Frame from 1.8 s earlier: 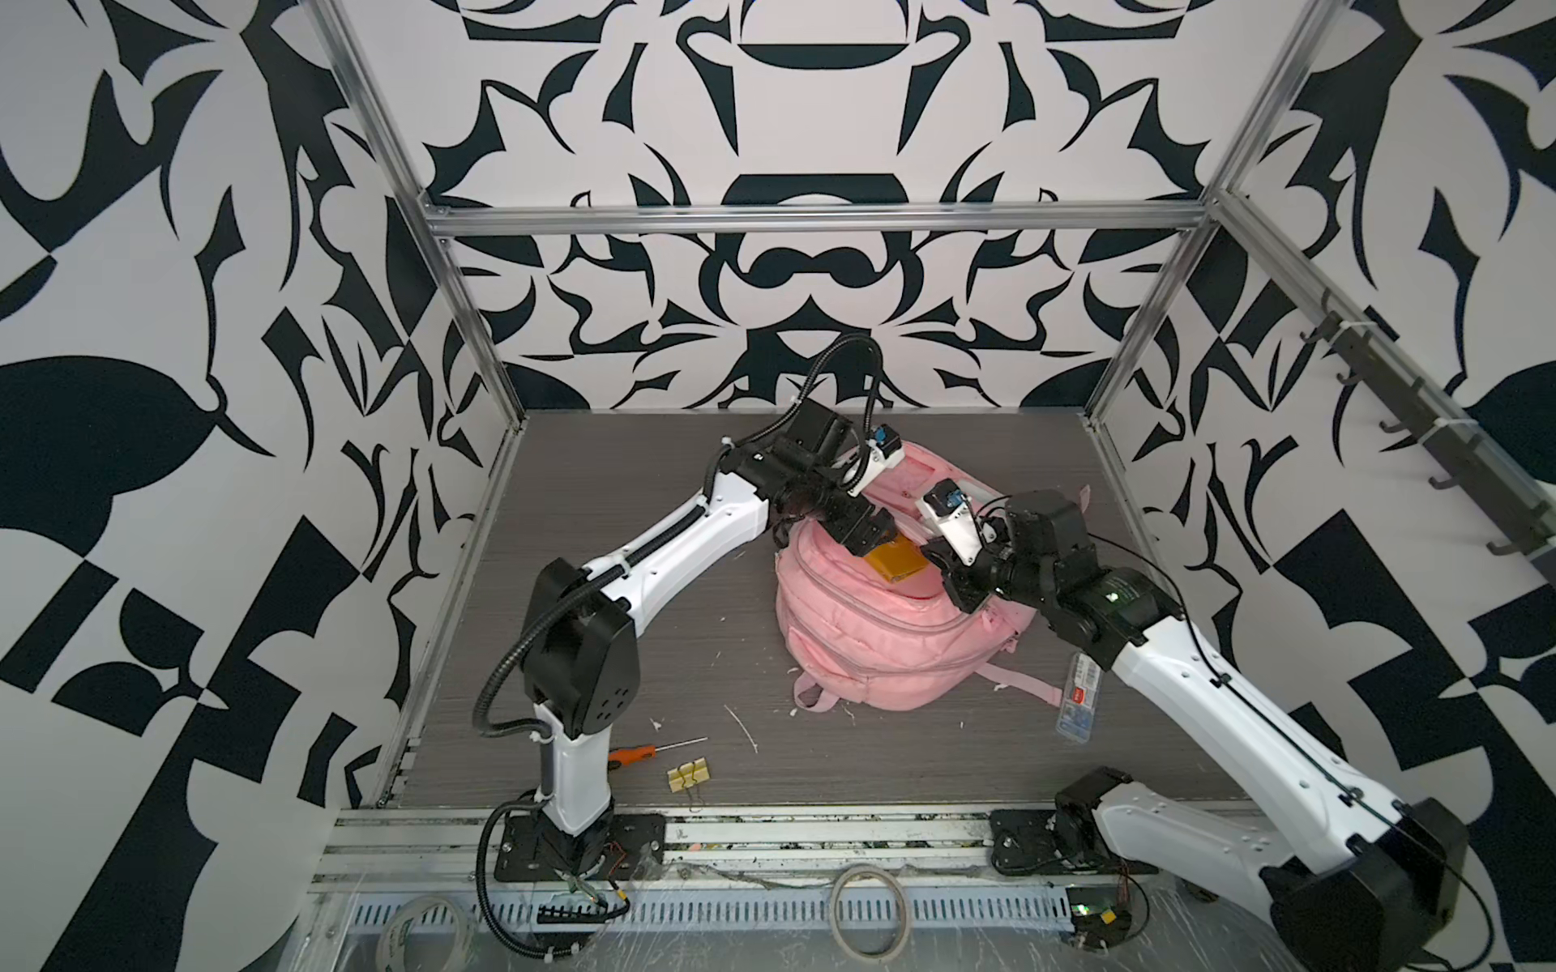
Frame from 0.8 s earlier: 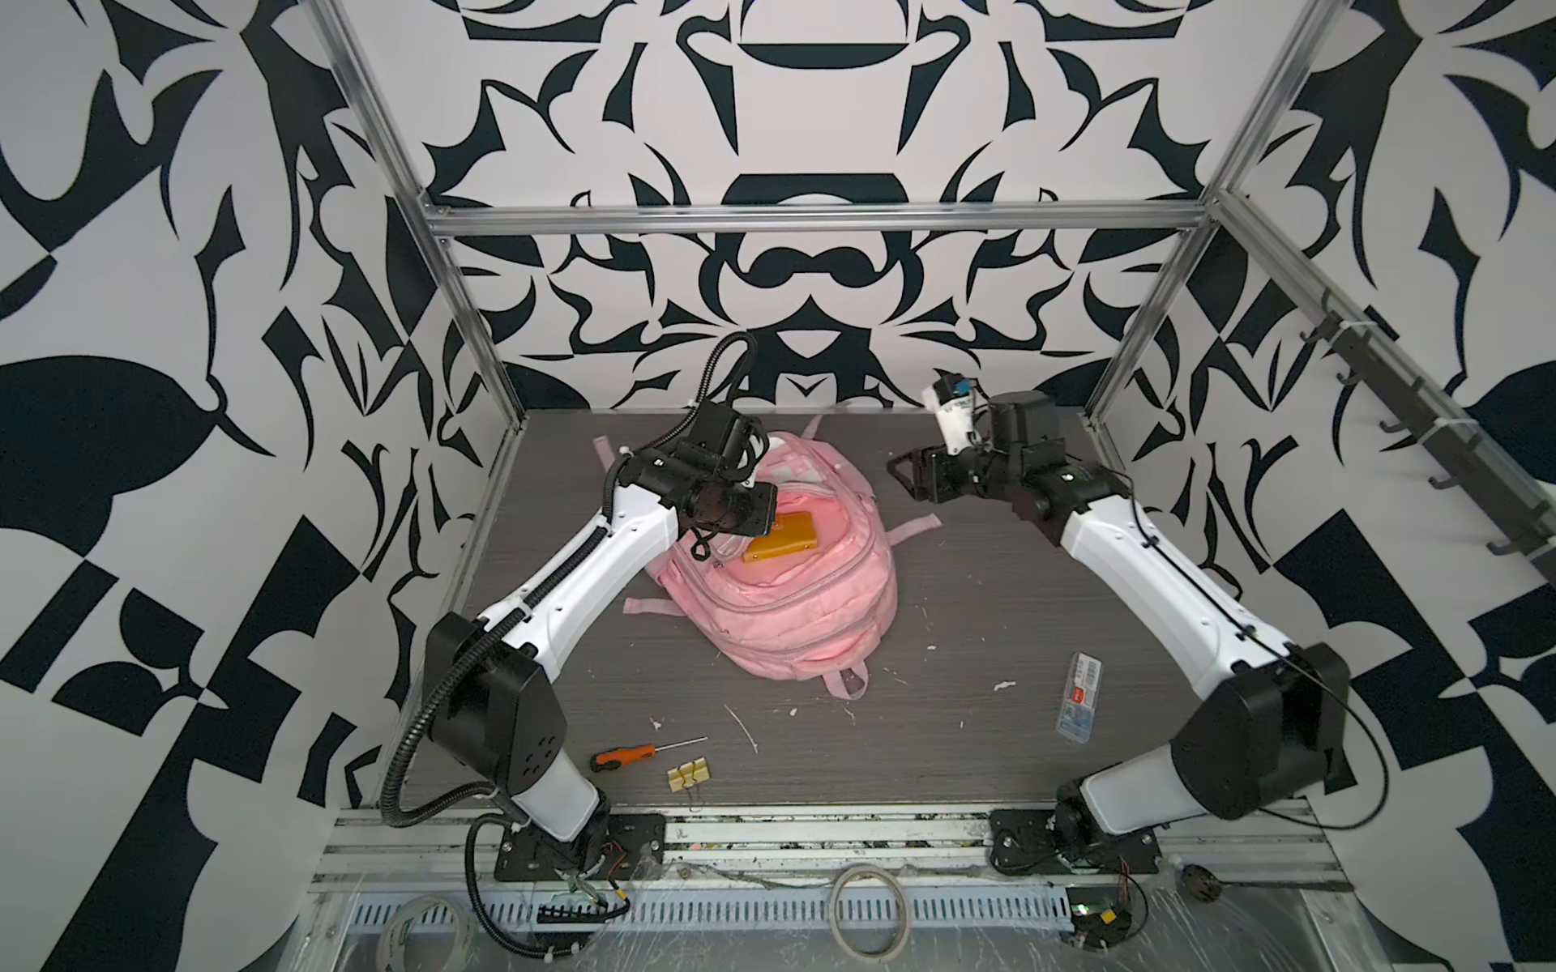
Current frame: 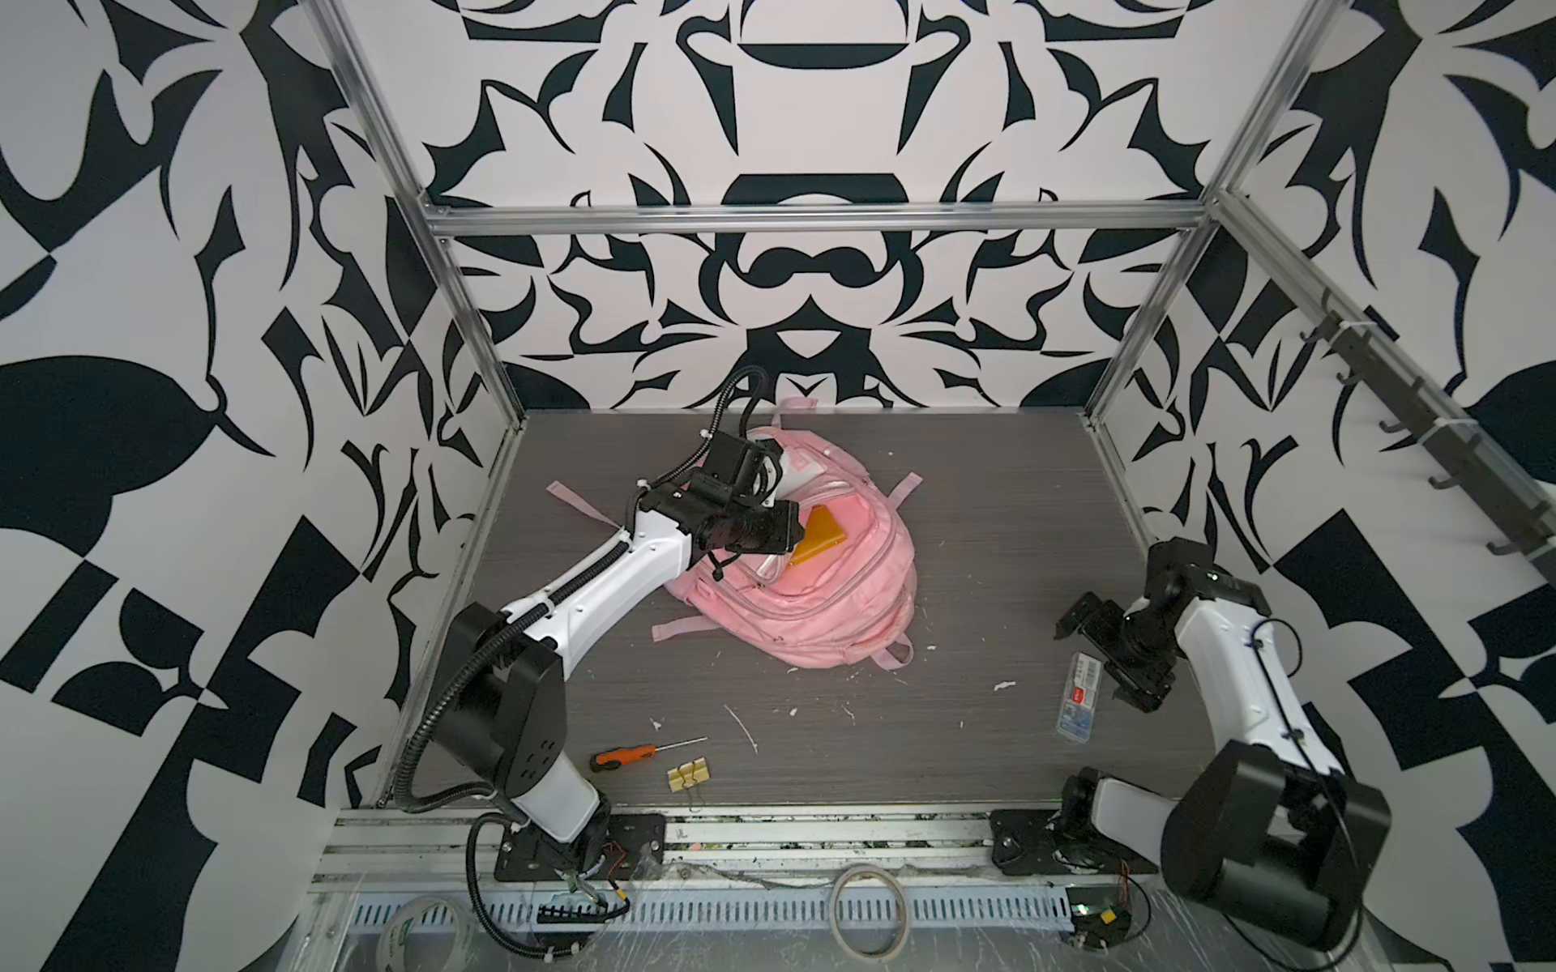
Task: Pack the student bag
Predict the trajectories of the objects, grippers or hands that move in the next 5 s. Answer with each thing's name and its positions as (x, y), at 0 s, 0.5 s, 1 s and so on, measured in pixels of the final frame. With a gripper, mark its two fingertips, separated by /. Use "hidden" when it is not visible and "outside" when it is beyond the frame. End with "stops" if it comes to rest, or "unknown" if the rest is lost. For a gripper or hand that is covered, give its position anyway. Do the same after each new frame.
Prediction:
clear plastic stationery case: (1077, 697) (1077, 697) (1064, 681) (1049, 658) (962, 602) (867, 551) (832, 530) (836, 530) hidden hidden hidden
robot's left gripper: (801, 535)/(804, 535) (809, 531)/(812, 530) (807, 527)/(810, 527) (806, 510)/(809, 510) (813, 507)/(816, 506) (822, 508)/(825, 507) (825, 507)/(827, 506) (823, 512)/(835, 506) (750, 553)/(778, 534) (752, 573)/(772, 555) (778, 575)/(797, 559)
robot's right gripper: (1058, 638)/(1114, 691) (1049, 657)/(1099, 708) (1061, 668)/(1082, 692) (1050, 641)/(1070, 662) (939, 539)/(960, 554) (835, 501)/(853, 516) (821, 501)/(847, 523) (840, 502)/(884, 523) (850, 568)/(897, 553) (802, 598)/(850, 585) (803, 599)/(847, 591)

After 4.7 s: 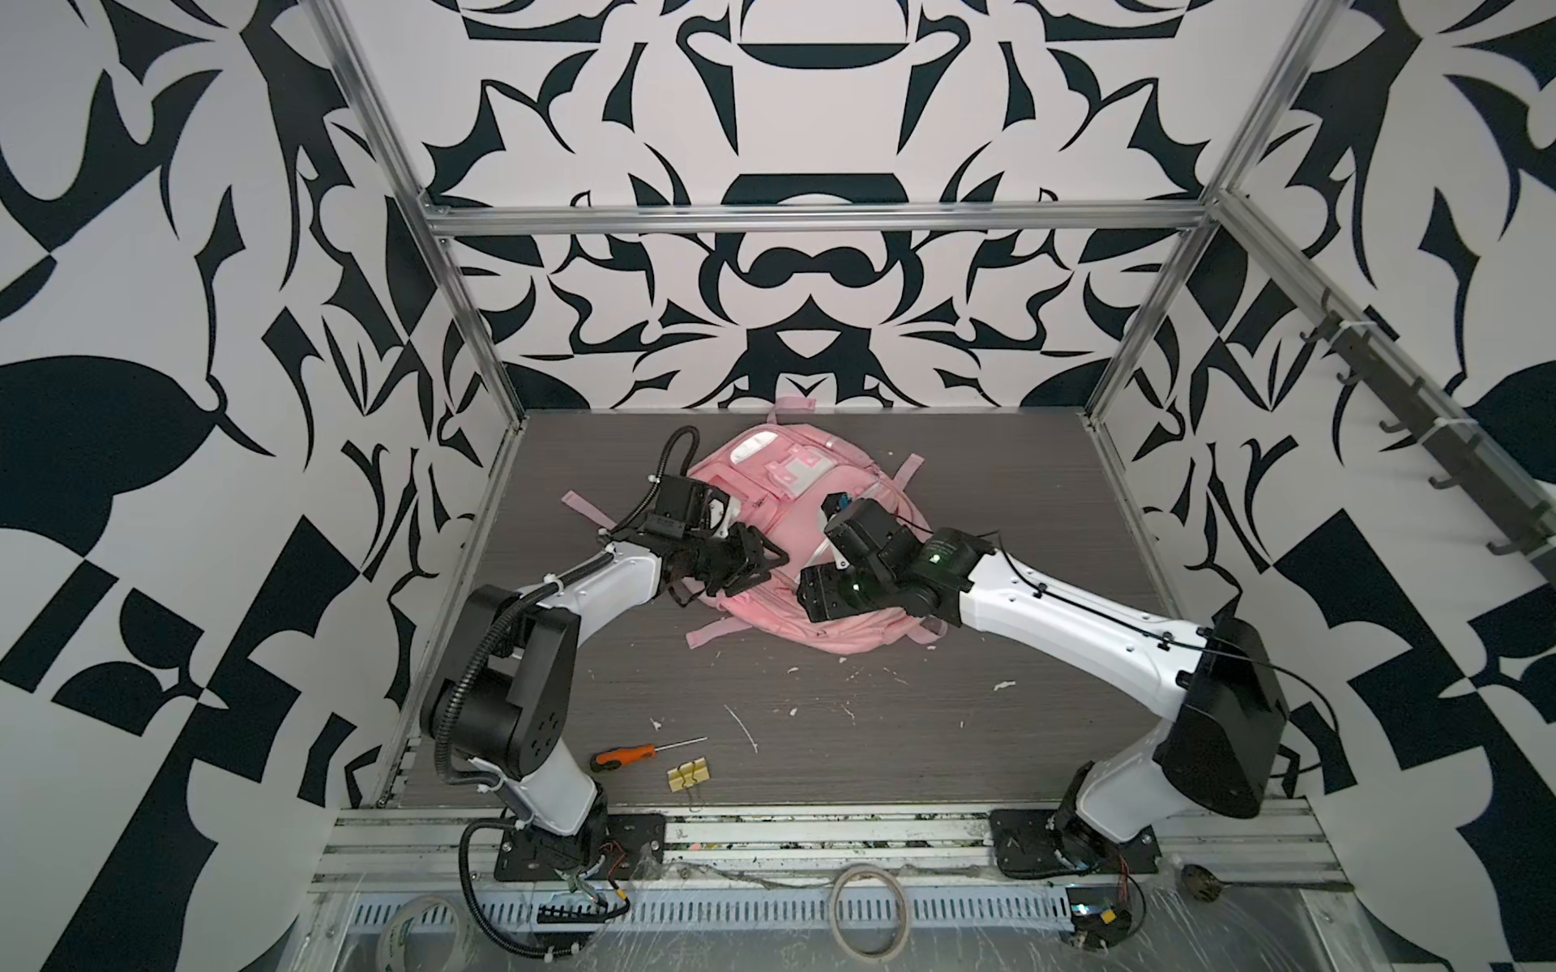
pink backpack: (810, 539) (814, 532) (819, 530) (825, 528) (831, 525) (834, 522) stops
robot's left gripper: (770, 574)/(788, 559) (788, 570)/(795, 563) (799, 561)/(801, 559) (808, 548)/(810, 545) (820, 541)/(822, 539) (829, 532)/(830, 530) stops
robot's right gripper: (799, 597)/(844, 587) (816, 602)/(861, 596) (835, 611)/(888, 607) (829, 607)/(877, 604) (834, 573)/(877, 584) (838, 556)/(880, 571) (825, 527)/(862, 542) (849, 543)/(878, 557) (852, 543)/(880, 556) (845, 544)/(870, 555) (855, 551)/(860, 554)

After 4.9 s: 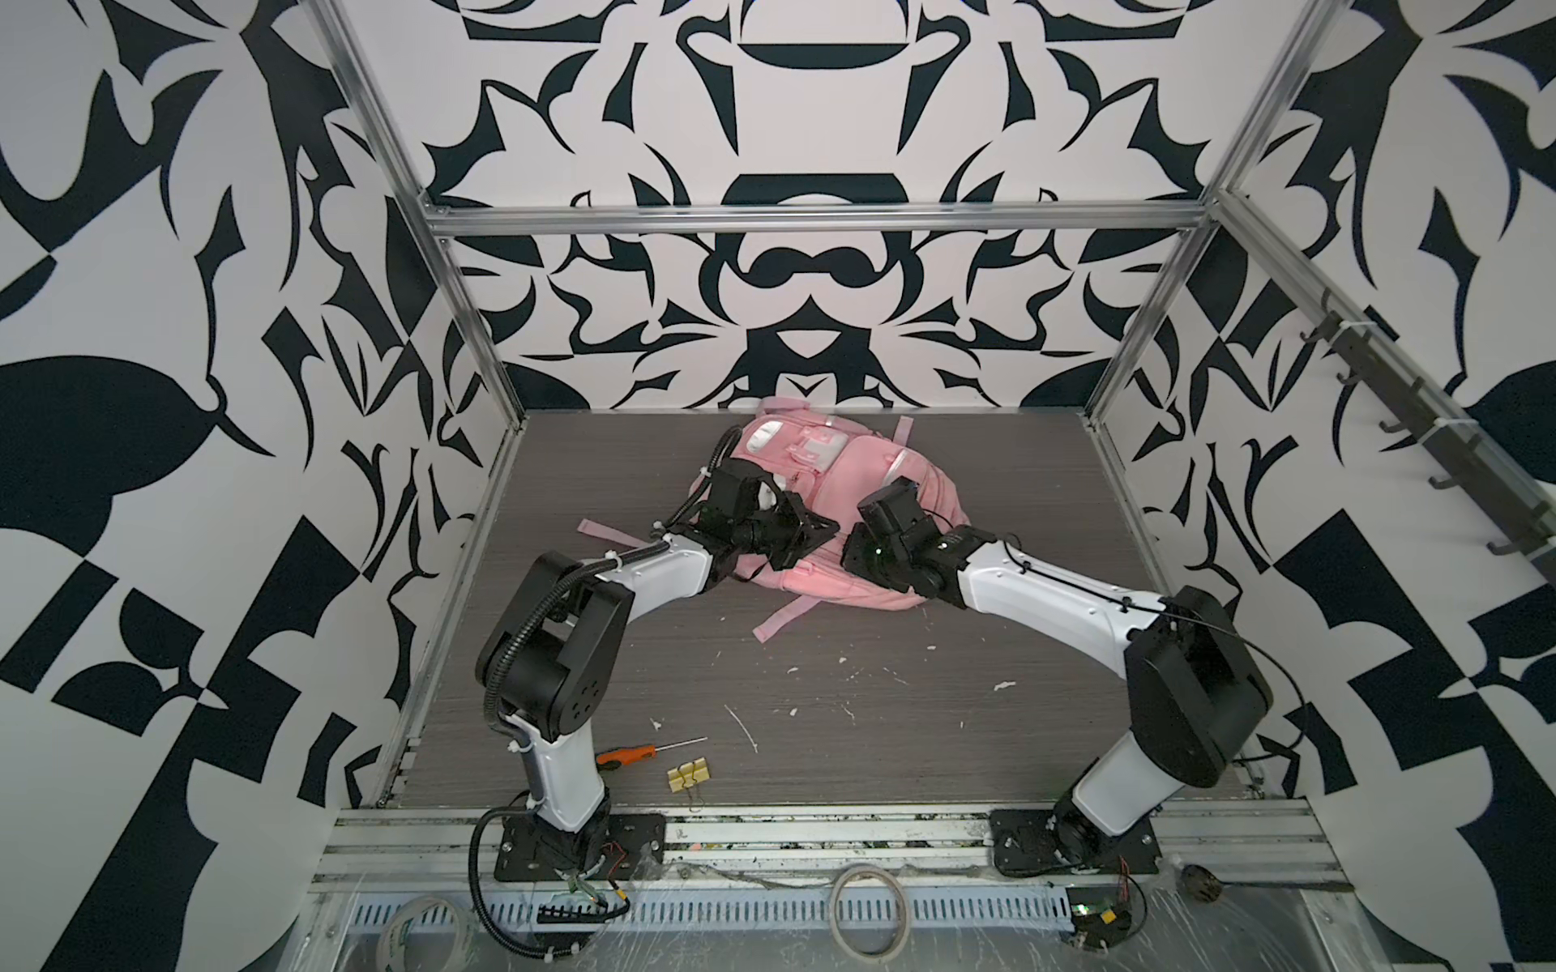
pink backpack: (841, 510) (835, 522) (826, 532) (807, 543) (787, 555) (773, 558) (767, 557) (766, 547) (750, 558) stops
robot's left gripper: (839, 531)/(840, 528) (842, 535)/(843, 533) (822, 541)/(824, 539) (763, 573)/(801, 546) (764, 618)/(787, 590) (753, 603)/(754, 601) (709, 584)/(710, 583) (678, 576)/(700, 547) (694, 648)/(726, 603) (707, 609)/(708, 606) (706, 597)/(708, 595)
robot's right gripper: (849, 549)/(862, 556) (872, 558)/(876, 559) (897, 556)/(901, 555) (885, 569)/(888, 567) (788, 604)/(791, 602) (785, 603)/(788, 600) (859, 558)/(862, 556) (852, 554)/(854, 552) (767, 605)/(770, 602) (772, 608)/(774, 605) (800, 572)/(802, 569)

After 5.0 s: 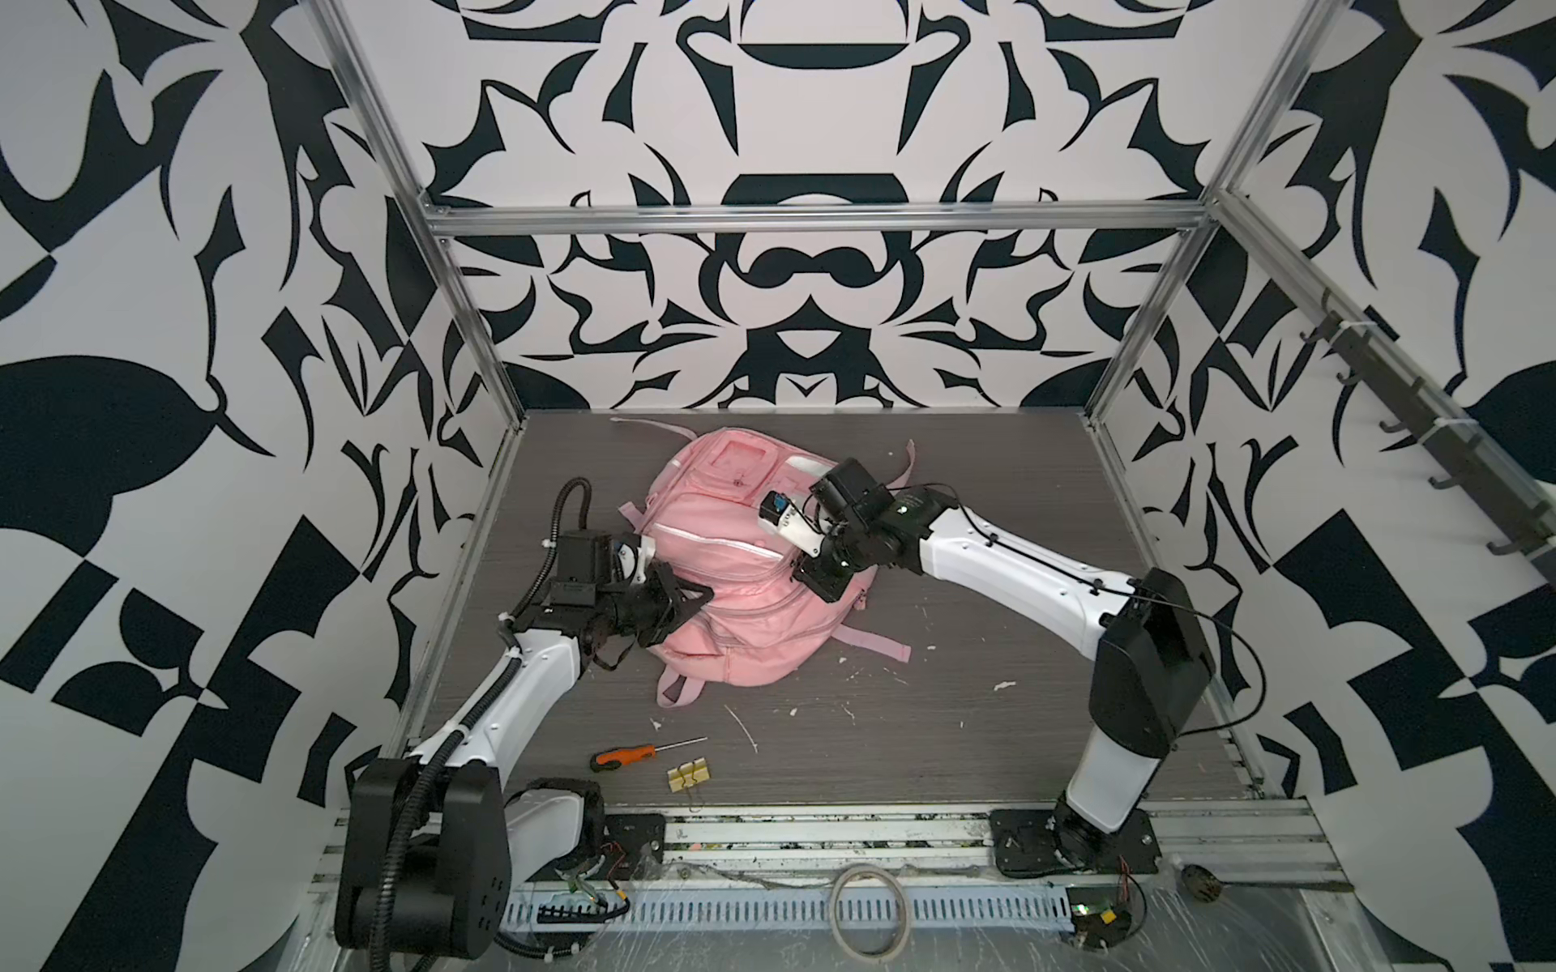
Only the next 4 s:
pink backpack: (751, 554) (791, 544) (817, 537) (819, 543) stops
robot's left gripper: (706, 597)/(708, 595) (770, 604)/(784, 589) (696, 551)/(731, 520) (713, 570)/(748, 543) (710, 589)/(754, 562) (578, 577)/(642, 561) (577, 580)/(638, 573) (592, 557)/(650, 554) (594, 547)/(652, 546)
robot's right gripper: (800, 572)/(802, 569) (923, 518)/(981, 504) (942, 539)/(995, 561) (915, 526)/(953, 549) (921, 516)/(968, 539) (1042, 557)/(1111, 585) (1005, 598)/(1071, 604) (986, 564)/(1048, 567) (982, 560)/(1043, 562)

